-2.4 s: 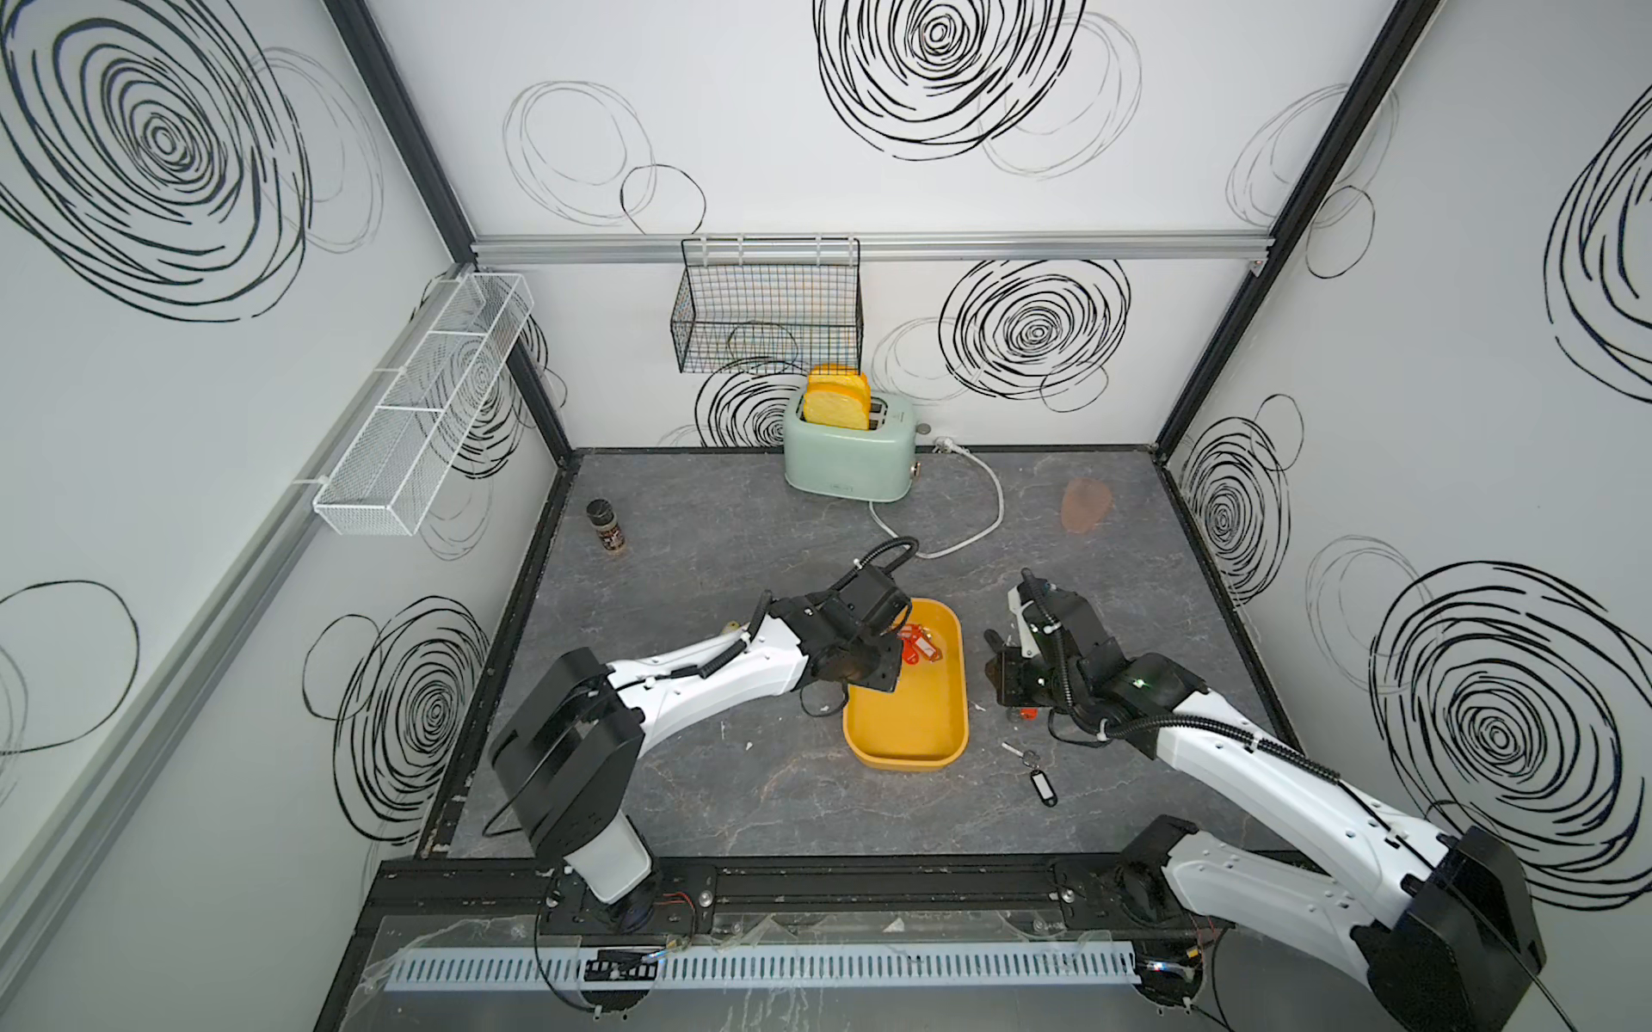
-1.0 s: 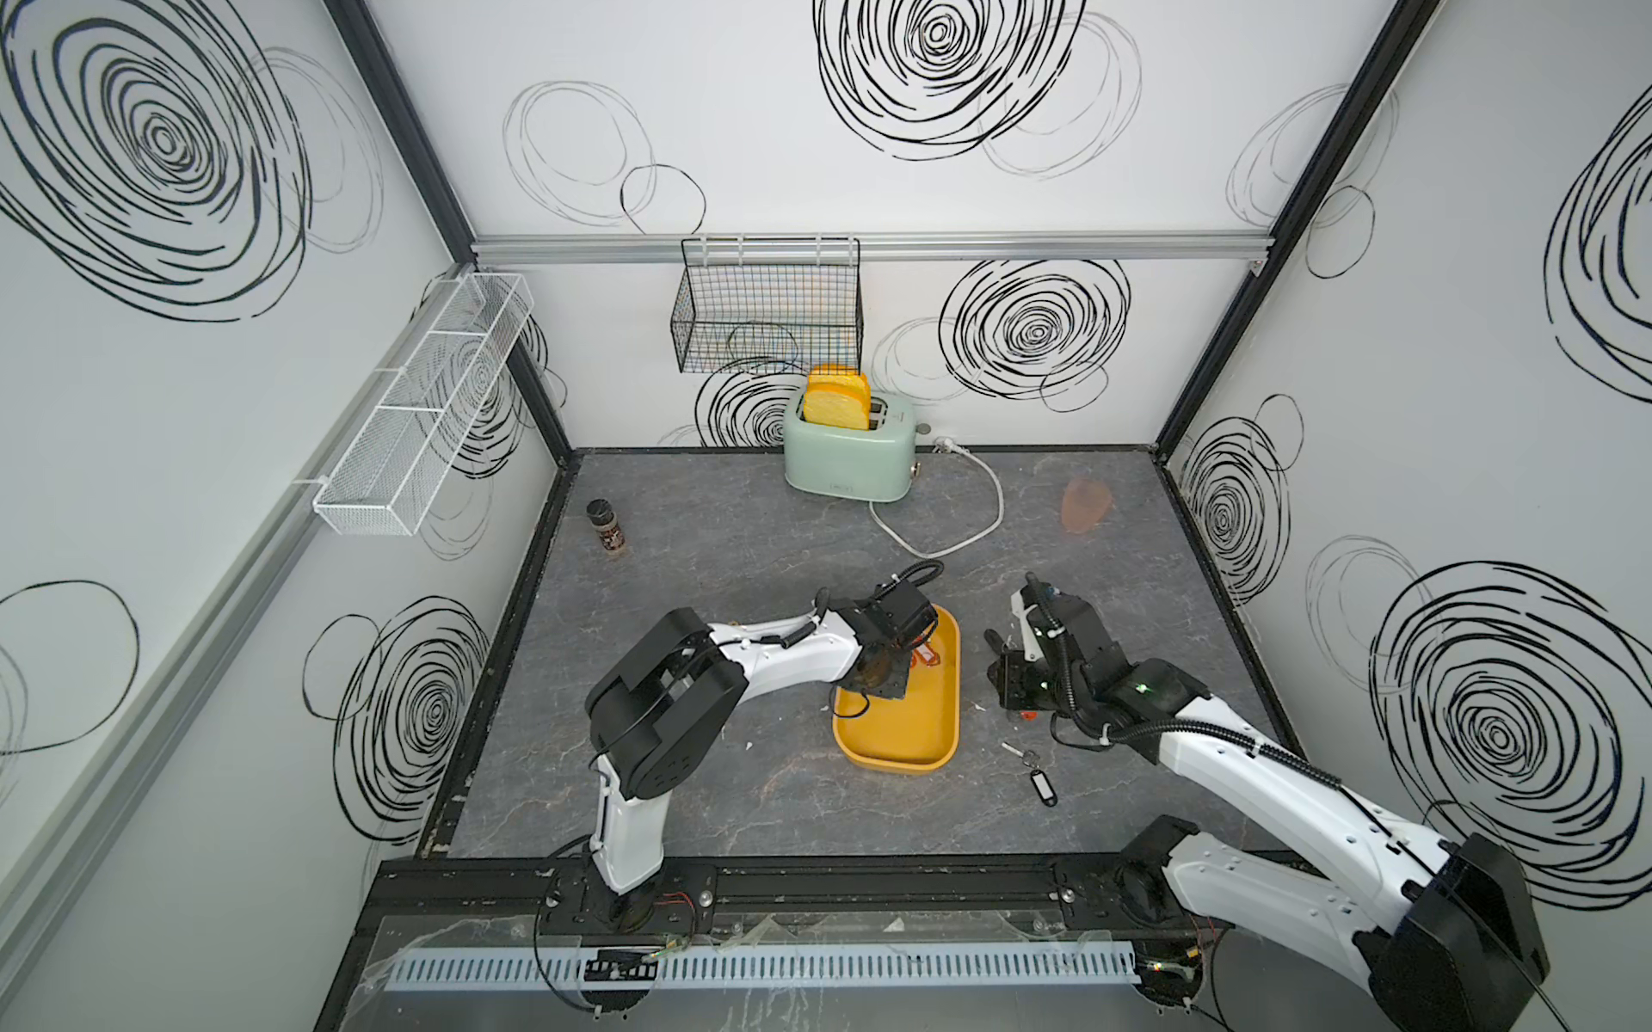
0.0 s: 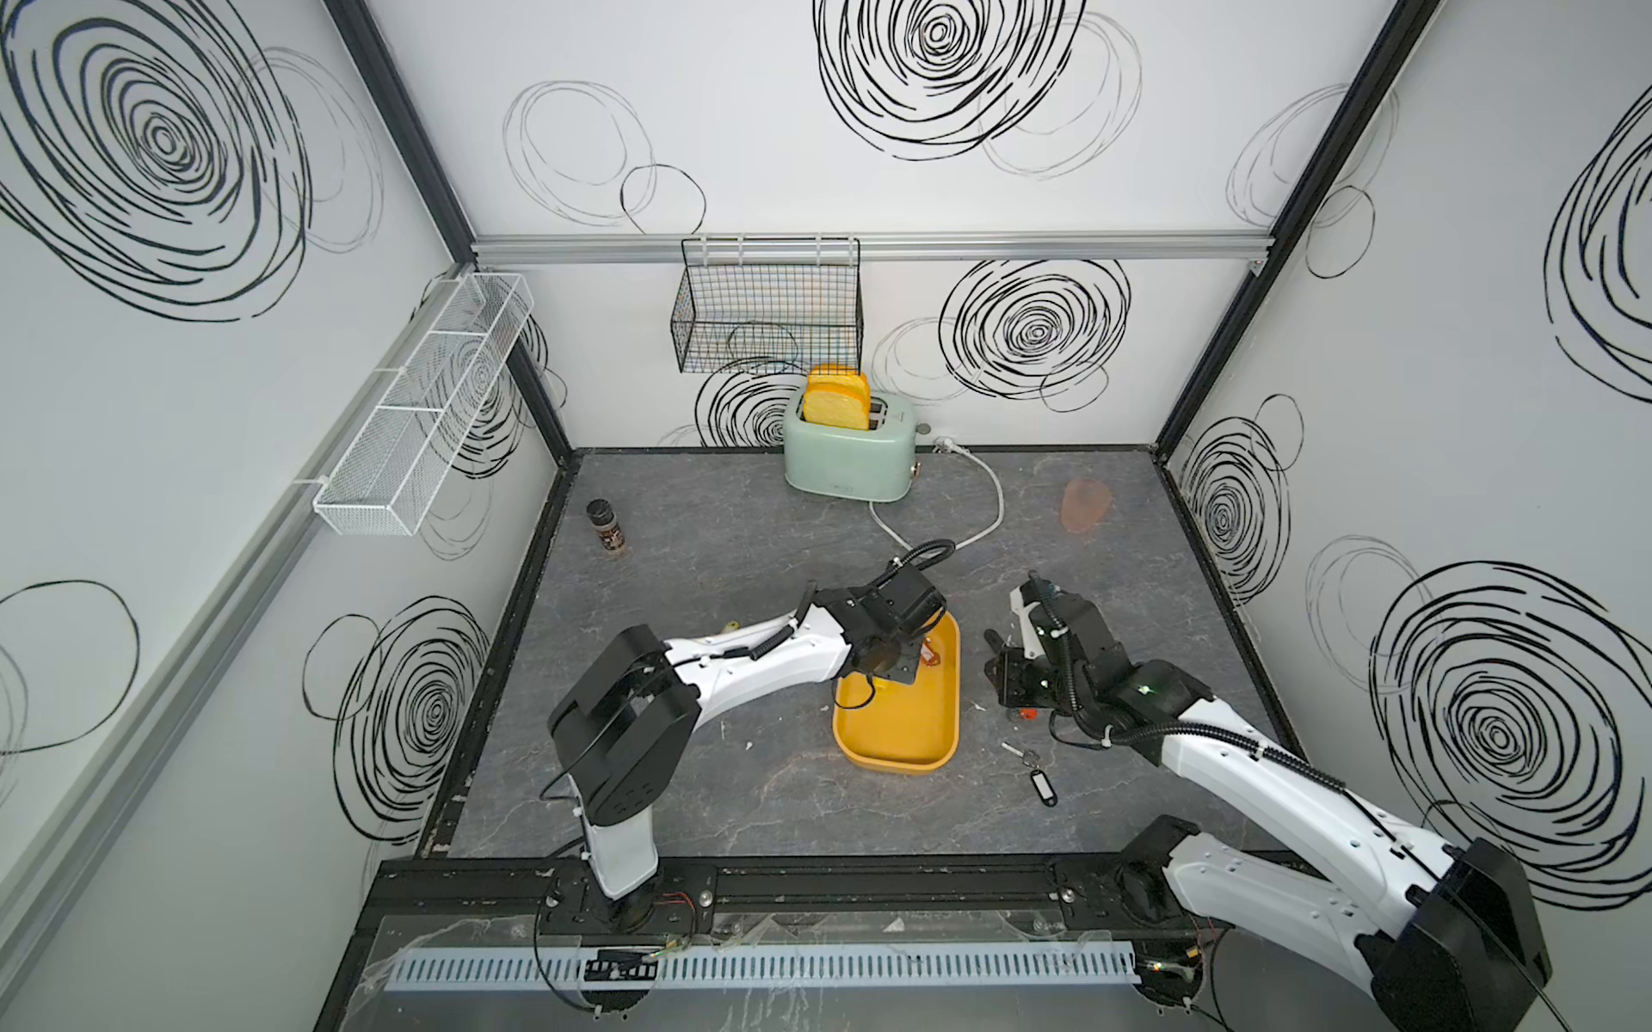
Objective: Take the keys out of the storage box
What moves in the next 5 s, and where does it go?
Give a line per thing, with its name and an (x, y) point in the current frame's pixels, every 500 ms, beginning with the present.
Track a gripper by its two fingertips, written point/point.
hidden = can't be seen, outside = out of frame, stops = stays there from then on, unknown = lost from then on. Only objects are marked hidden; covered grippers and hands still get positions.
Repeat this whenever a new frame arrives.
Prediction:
left gripper: (911, 679)/(893, 676) (875, 653)/(865, 650) (896, 681)/(878, 679) (899, 689)/(879, 685) stops

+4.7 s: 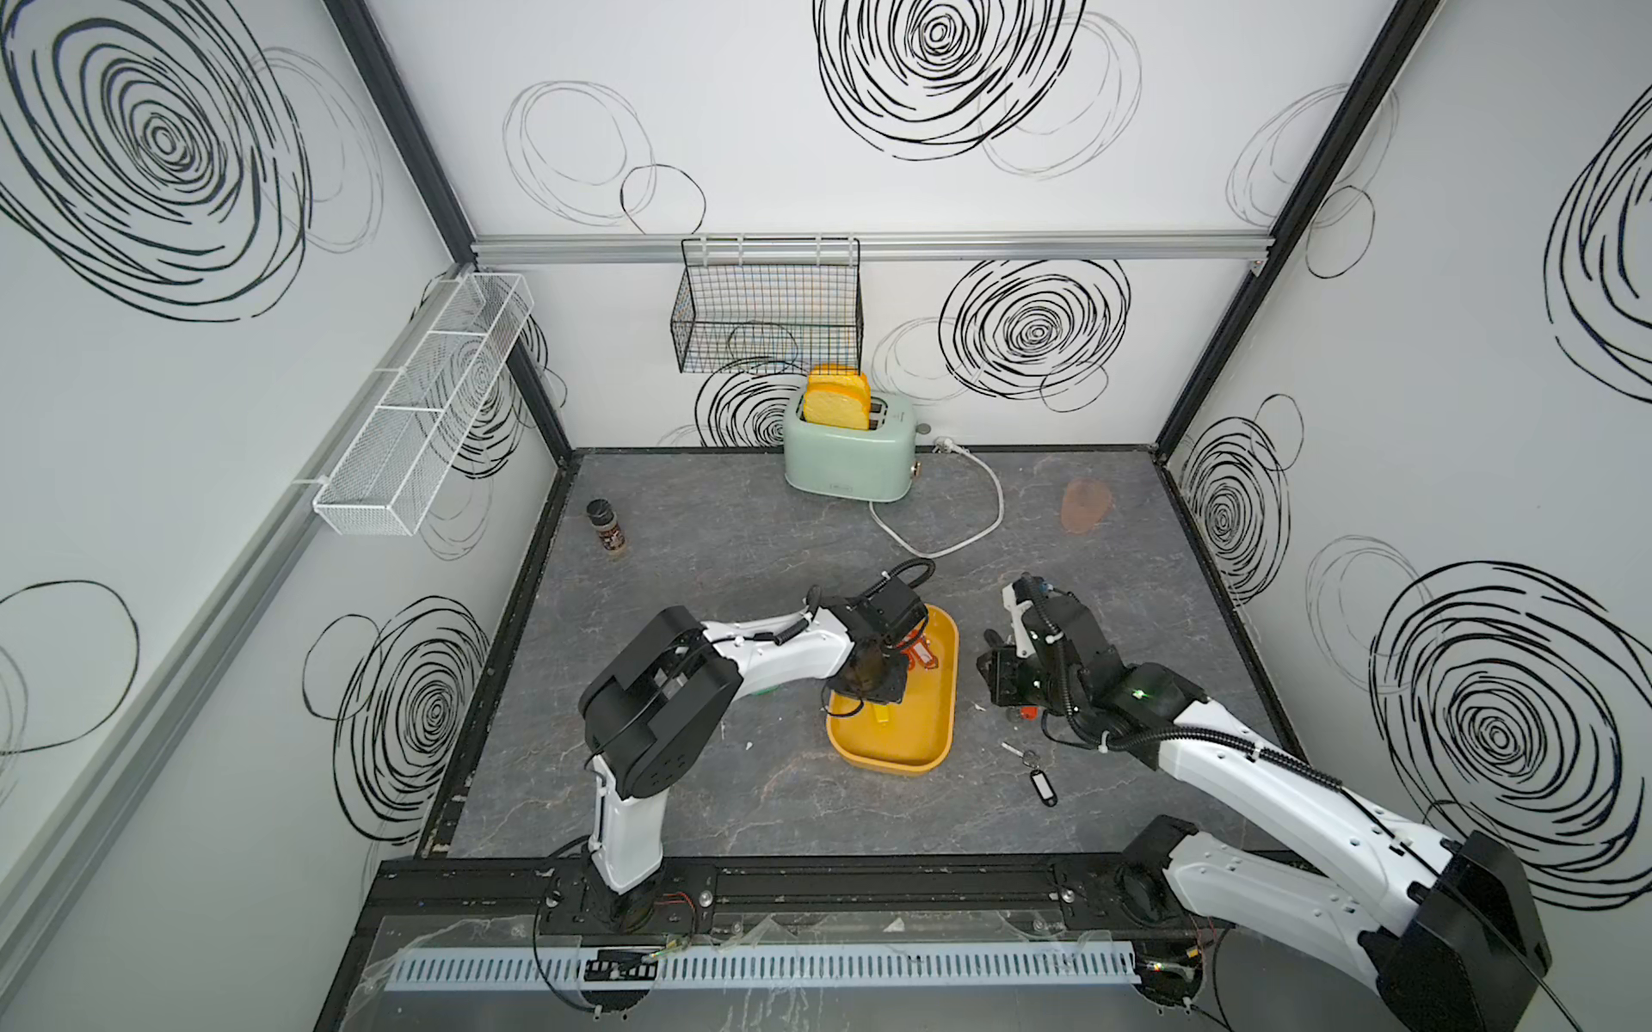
key with yellow tag: (883, 709) (881, 703) hidden (749, 707) (748, 735) stops
left gripper: (893, 702)/(883, 699) (893, 693)/(885, 691) (879, 656)/(871, 656) (784, 689)/(776, 689) (762, 720)/(751, 721) (774, 719)/(755, 722) (784, 701)/(775, 708) (792, 679)/(787, 704) stops
right gripper: (978, 666)/(991, 704) (978, 666)/(991, 704) (978, 666)/(991, 704) (970, 664)/(983, 700) (967, 663)/(980, 699) (960, 658)/(973, 694) (930, 638)/(945, 668) (898, 634)/(913, 657) (884, 643)/(899, 663) stops

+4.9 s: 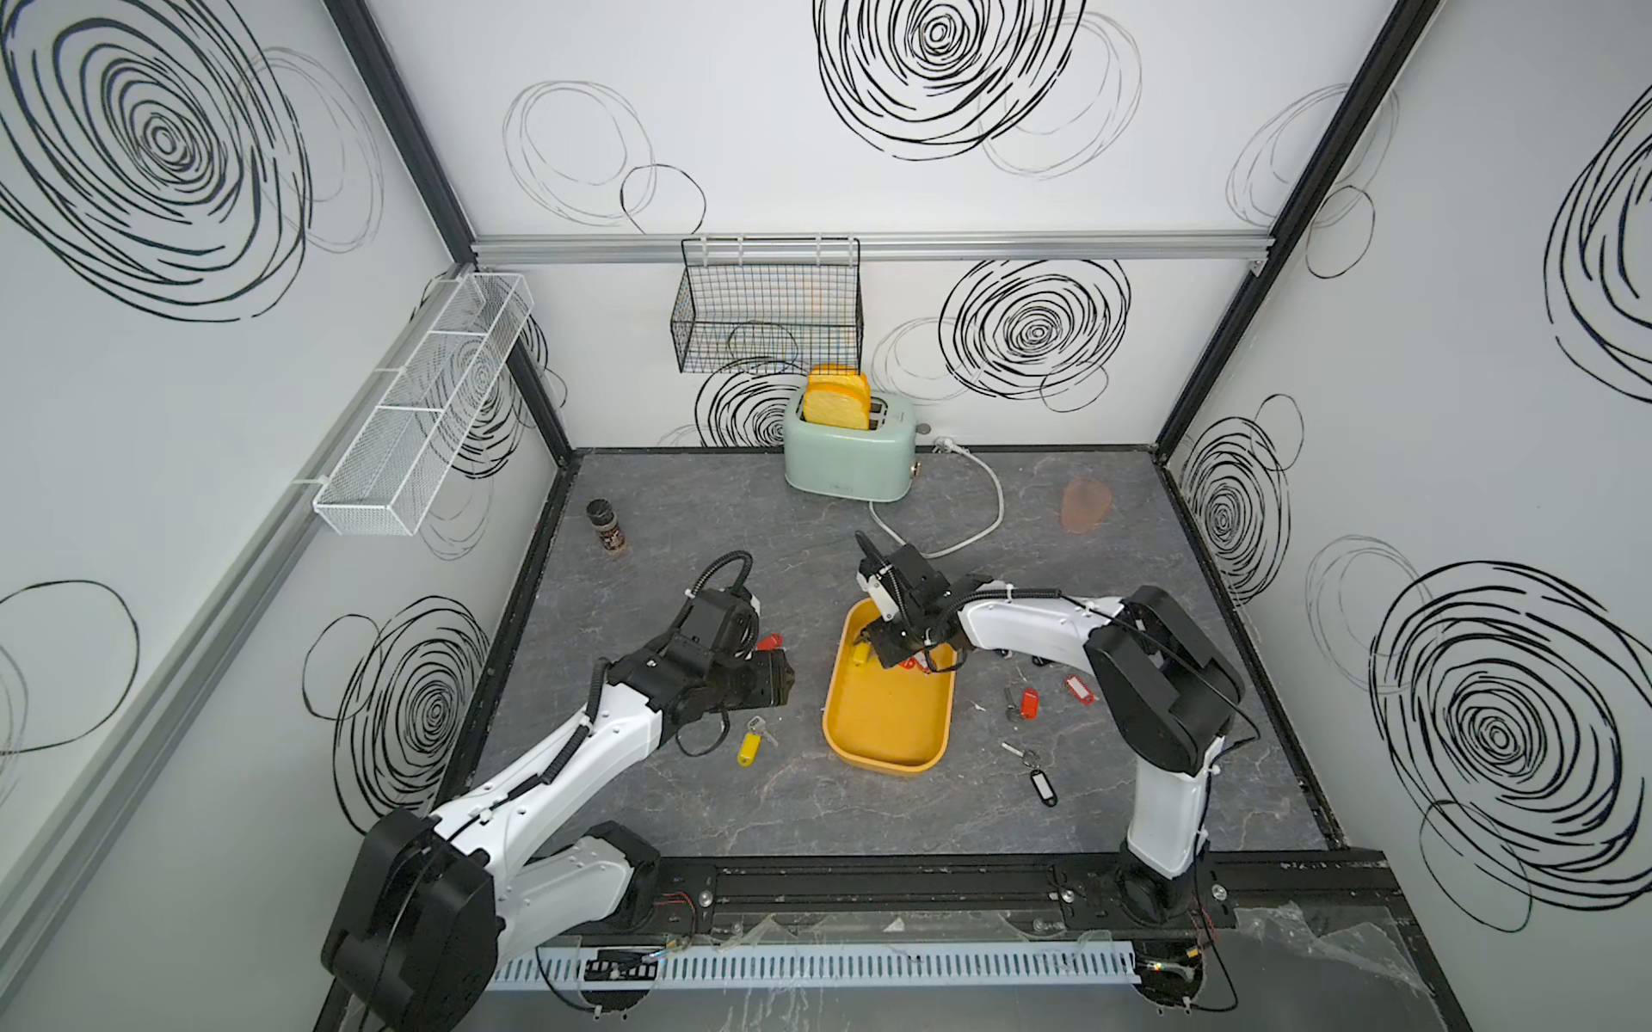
key with red tag: (909, 660) hidden (924, 622) hidden (975, 652) (971, 673) stops
left gripper: (790, 676)/(785, 702) (792, 676)/(787, 702) (816, 679)/(808, 707) stops
right gripper: (883, 655)/(891, 663) (888, 637)/(896, 642) (934, 622)/(939, 630) (988, 635)/(993, 642) (979, 645)/(985, 654) (968, 642)/(978, 663) (953, 619)/(965, 642) (901, 632)/(916, 655) (897, 645)/(913, 666) stops

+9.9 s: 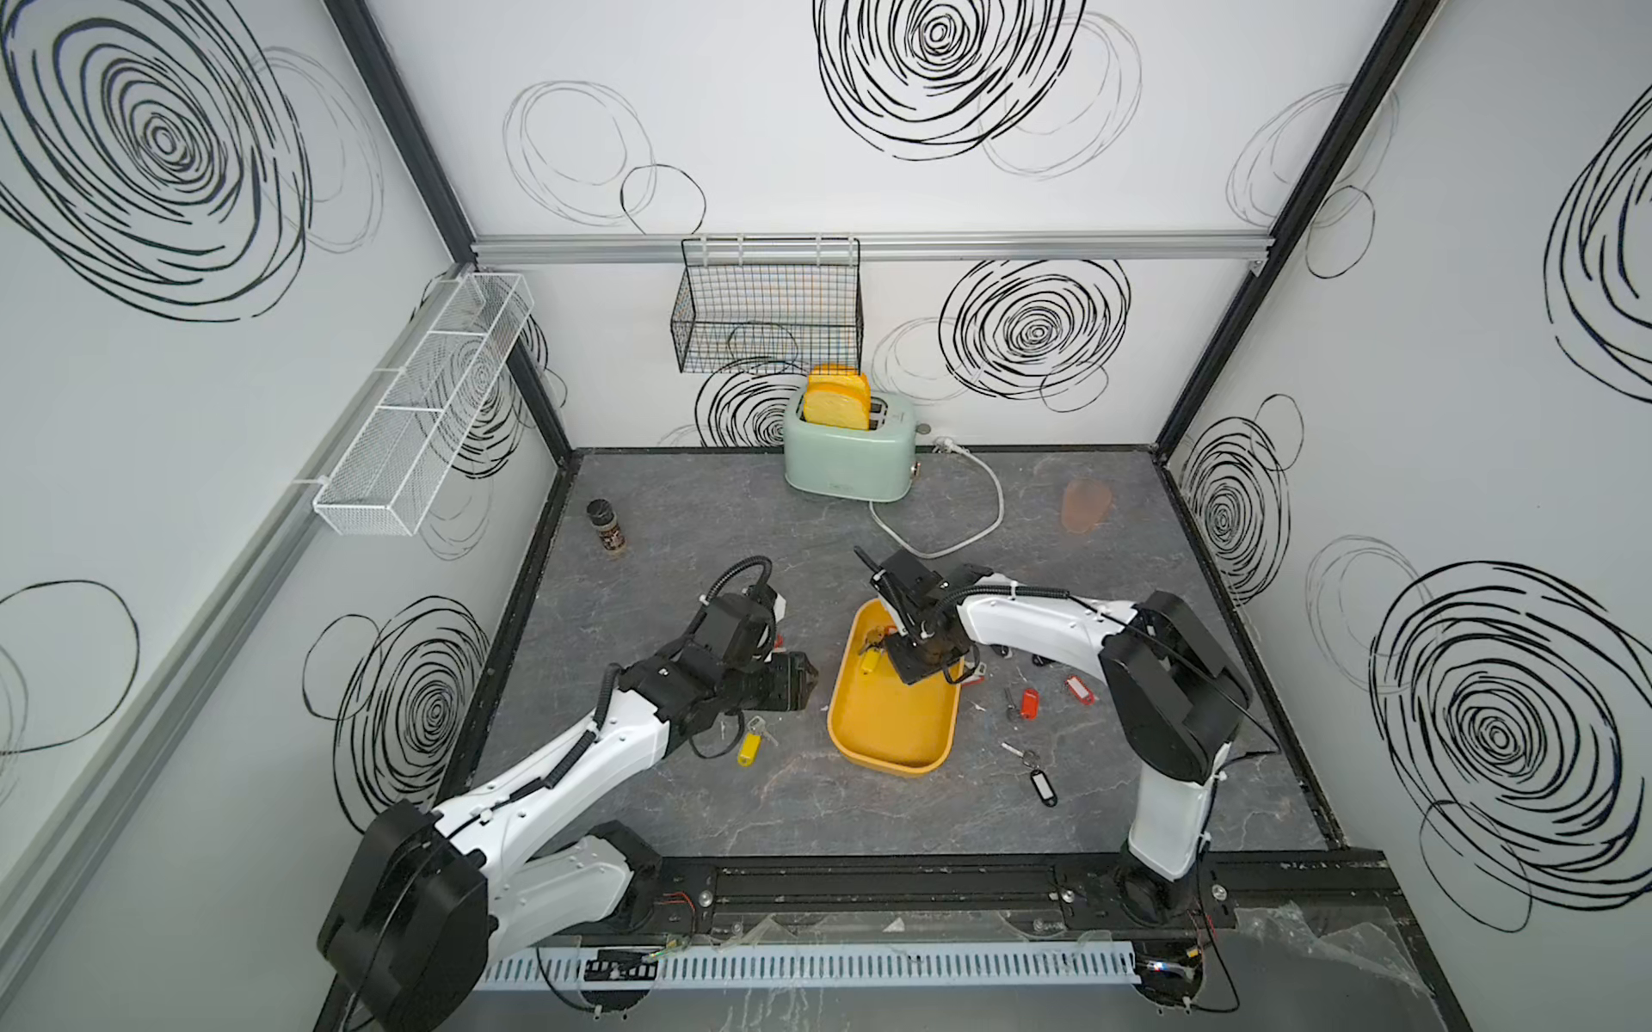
right gripper: (896, 668)/(909, 681) (893, 668)/(903, 681) (896, 669)/(907, 681) (900, 670)/(910, 681) (900, 671)/(911, 681) (899, 671)/(910, 681) (898, 671)/(909, 681) (898, 660)/(909, 673) (901, 673)/(911, 684) (901, 673)/(909, 681) (927, 648)/(934, 655)

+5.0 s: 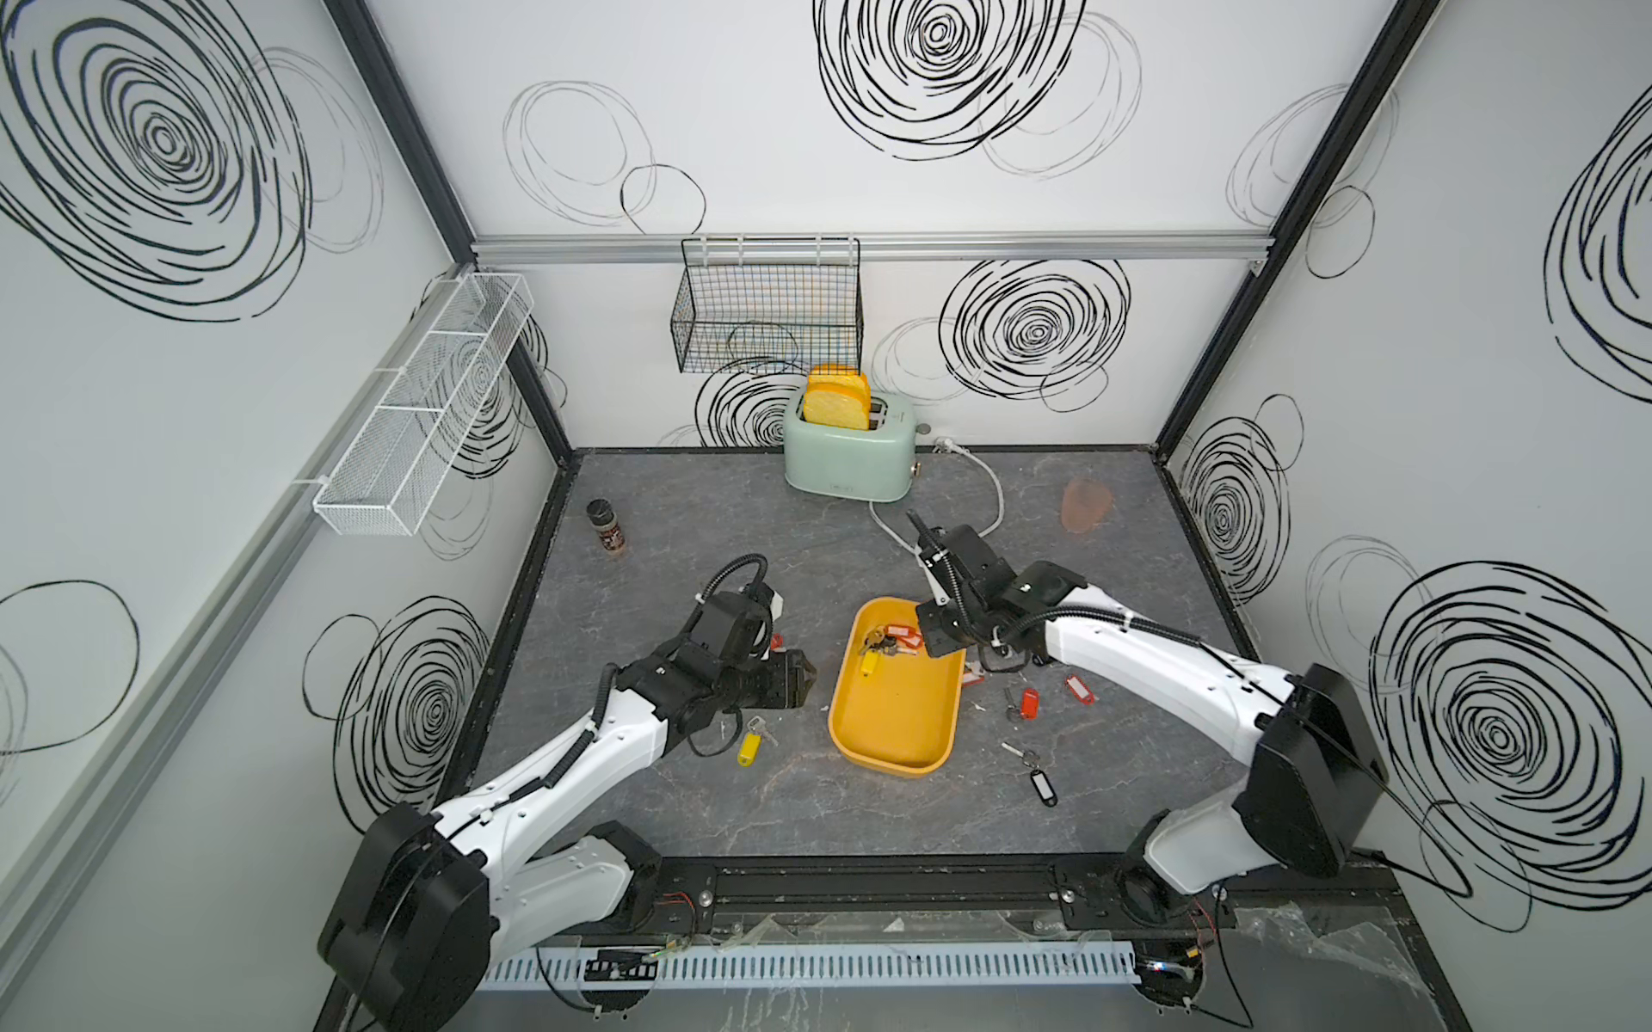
left gripper: (813, 673)/(803, 704) (817, 673)/(807, 704) (822, 673)/(811, 704) (845, 667)/(833, 698) (881, 657)/(866, 688) (921, 651)/(905, 678) (923, 654)/(910, 672) (917, 660)/(909, 669) (916, 656)/(909, 663) (903, 654)/(895, 659) (836, 658)/(827, 662)
right gripper: (927, 648)/(934, 655) (947, 677)/(955, 685) (967, 706)/(975, 716) (979, 701)/(989, 719) (985, 674)/(999, 705) (984, 666)/(999, 700) stops

